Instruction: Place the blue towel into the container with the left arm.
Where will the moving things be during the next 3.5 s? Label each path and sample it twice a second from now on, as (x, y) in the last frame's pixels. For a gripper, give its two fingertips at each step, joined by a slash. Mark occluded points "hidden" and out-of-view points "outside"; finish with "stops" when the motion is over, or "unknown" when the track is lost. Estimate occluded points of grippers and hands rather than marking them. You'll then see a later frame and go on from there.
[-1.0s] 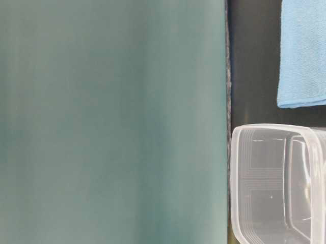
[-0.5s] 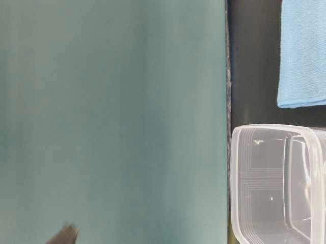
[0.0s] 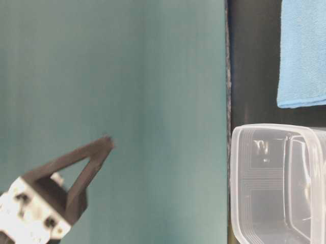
blue towel: (305, 52) (305, 52) (305, 52) (305, 52) (273, 48) (152, 139) (187, 164) (223, 189)
robot gripper: (112, 142)/(107, 138) (201, 53)/(198, 51) (295, 34)/(292, 30) (325, 24)/(325, 20) (256, 27)/(253, 24) (138, 137)/(135, 134) (170, 166)/(167, 162) (202, 195)/(199, 190)

